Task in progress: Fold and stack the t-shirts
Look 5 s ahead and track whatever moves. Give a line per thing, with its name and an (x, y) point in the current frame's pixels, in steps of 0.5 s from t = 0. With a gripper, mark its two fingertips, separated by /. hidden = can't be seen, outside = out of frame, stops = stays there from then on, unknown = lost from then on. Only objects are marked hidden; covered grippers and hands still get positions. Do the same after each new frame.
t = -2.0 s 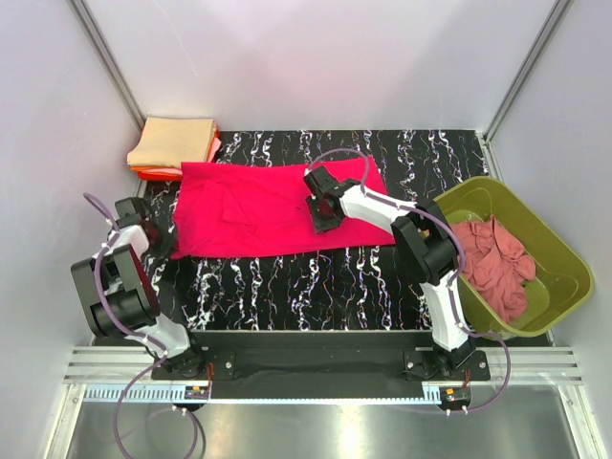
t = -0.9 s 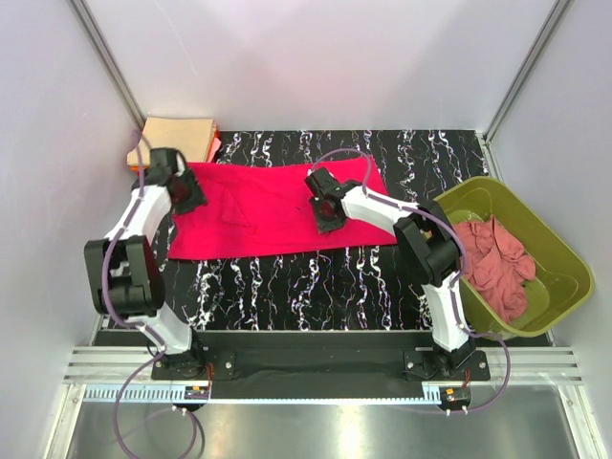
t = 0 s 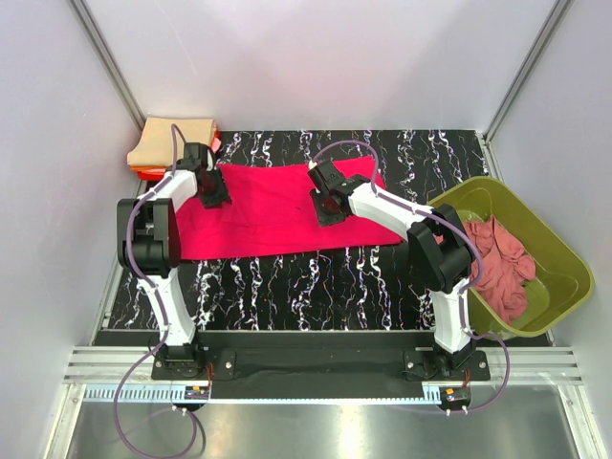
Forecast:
robot's left gripper: (223, 206)/(231, 202) (232, 209)/(233, 208) (239, 198)/(243, 197) (235, 194)/(244, 191) (222, 208)/(234, 204) (233, 205)/(240, 204) (237, 203)/(243, 202) (232, 205)/(243, 203) (236, 204)/(244, 203) (244, 202)/(244, 202) (257, 196)/(258, 196)

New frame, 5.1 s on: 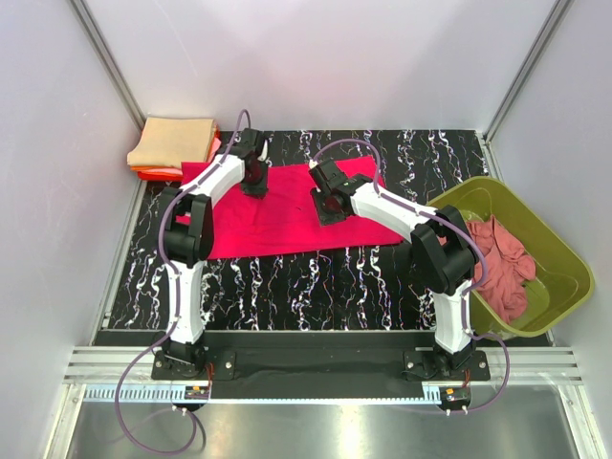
bright pink t-shirt: (279, 208) (279, 208) (279, 208) (280, 210) (280, 211) (278, 223) (276, 230) (276, 230) (276, 231) (277, 231) (275, 239)
robot's left gripper: (259, 197)/(262, 197) (238, 195)/(244, 195) (197, 241)/(199, 240) (187, 234)/(194, 232) (190, 246)/(198, 243) (182, 255)/(191, 251) (157, 260)/(167, 254) (162, 258)/(167, 253) (173, 239)/(180, 233) (175, 259)/(183, 253) (163, 268)/(171, 262)
robot's right gripper: (322, 224)/(330, 221) (322, 223)/(330, 221) (319, 224)/(327, 222) (325, 238)/(332, 236) (329, 245)/(336, 244) (325, 268)/(332, 266) (325, 275)/(332, 274) (322, 265)/(329, 263) (319, 260)/(327, 257) (325, 269)/(332, 267) (318, 280)/(326, 278)

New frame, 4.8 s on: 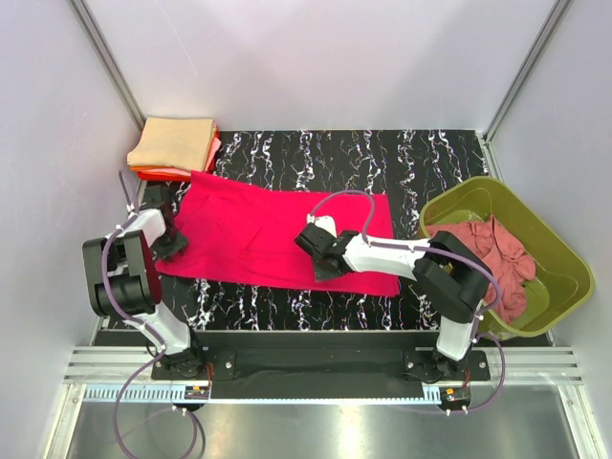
robot's left gripper: (171, 262)/(180, 256) (160, 267)/(169, 260) (171, 208)/(184, 197) (178, 191)/(191, 181) (179, 184)/(192, 175) (176, 179)/(190, 172) (174, 178)/(187, 171) (174, 180)/(187, 172) (175, 180)/(187, 173) (180, 182)/(189, 177) (190, 187)/(191, 187)
robot's right gripper: (322, 277)/(329, 275) (320, 283)/(328, 281) (310, 263)/(320, 260) (344, 175)/(357, 173) (365, 189)/(377, 187) (368, 191)/(380, 188) (370, 196)/(381, 193) (375, 195)/(375, 195) (375, 194)/(375, 194) stops

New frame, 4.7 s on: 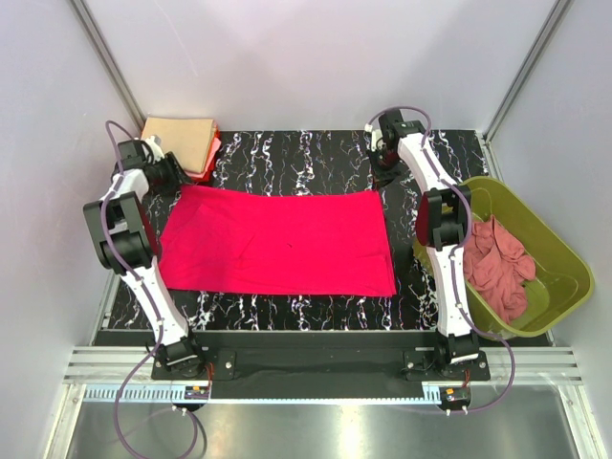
bright pink t-shirt: (273, 243) (275, 242) (277, 241) (278, 242) (278, 247) (278, 251) (277, 255) stops
robot's left gripper: (182, 188)/(193, 182) (189, 187)/(189, 187) (181, 183)/(181, 183) (174, 193)/(174, 193) (172, 205)/(172, 205) (169, 214)/(169, 214) (167, 226)/(167, 226) (170, 231)/(170, 231) (171, 238)/(171, 238) stops
robot's right gripper: (374, 189)/(374, 189) (377, 190)/(377, 190) (384, 186)/(384, 186) (386, 197)/(386, 197) (390, 202)/(390, 202) (391, 204)/(391, 204) (388, 225)/(388, 225) (389, 232)/(389, 232) (388, 237)/(389, 237) (352, 232)/(360, 231) (365, 244)/(372, 244)

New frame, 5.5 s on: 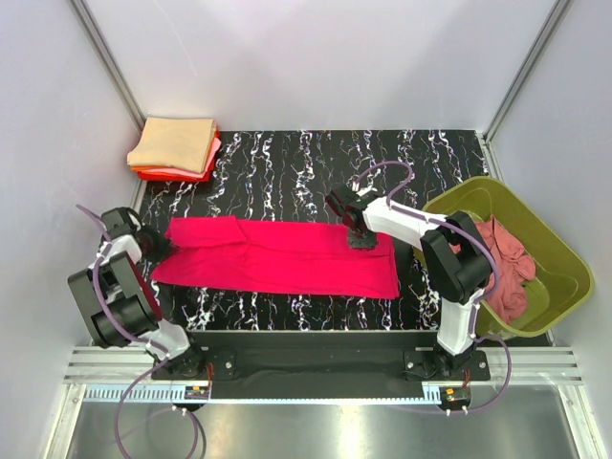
bright pink t-shirt: (276, 257) (276, 257) (276, 257) (270, 254) (263, 253) stops
robot's left gripper: (178, 250)/(178, 250) (160, 249)/(167, 241) (202, 249)/(209, 243) (199, 249)/(206, 242) (185, 244)/(193, 236) (187, 246)/(196, 238) (175, 235)/(187, 223) (181, 239)/(192, 228) (184, 235)/(191, 228) (188, 231)/(188, 231) (188, 226)/(188, 226)
robot's right gripper: (363, 248)/(369, 248) (357, 241)/(363, 241) (350, 238)/(357, 237) (355, 246)/(362, 245) (358, 253)/(364, 251) (367, 260)/(373, 259) (359, 258)/(366, 256) (349, 260)/(357, 256) (351, 259)/(357, 255) (351, 256)/(356, 252) (356, 252)/(356, 252)

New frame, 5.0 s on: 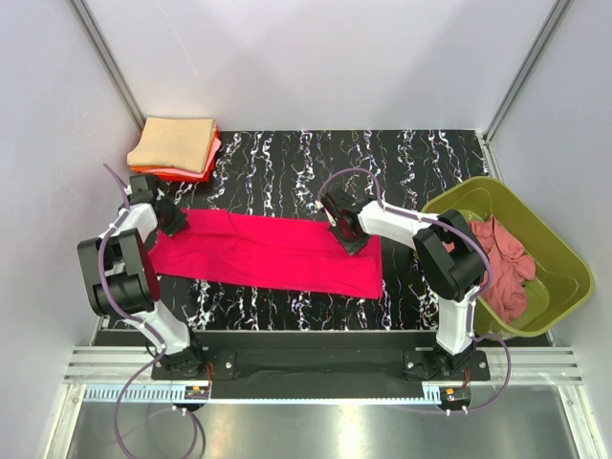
robot's left gripper: (188, 226)/(188, 226) (187, 222)/(187, 222) (185, 216)/(185, 216) (192, 241)/(192, 241) (184, 229)/(184, 229) (187, 245)/(187, 245) (188, 255)/(190, 253) (172, 236)/(184, 229) (175, 221)/(186, 213) (182, 216)/(187, 212) (178, 219)/(183, 216)
robot's right gripper: (357, 252)/(357, 252) (358, 247)/(358, 247) (361, 244)/(361, 244) (361, 251)/(361, 251) (365, 245)/(365, 245) (367, 255)/(367, 255) (366, 263)/(368, 262) (366, 260)/(370, 258) (371, 260)/(374, 258) (349, 240)/(352, 238) (349, 240)/(352, 239)

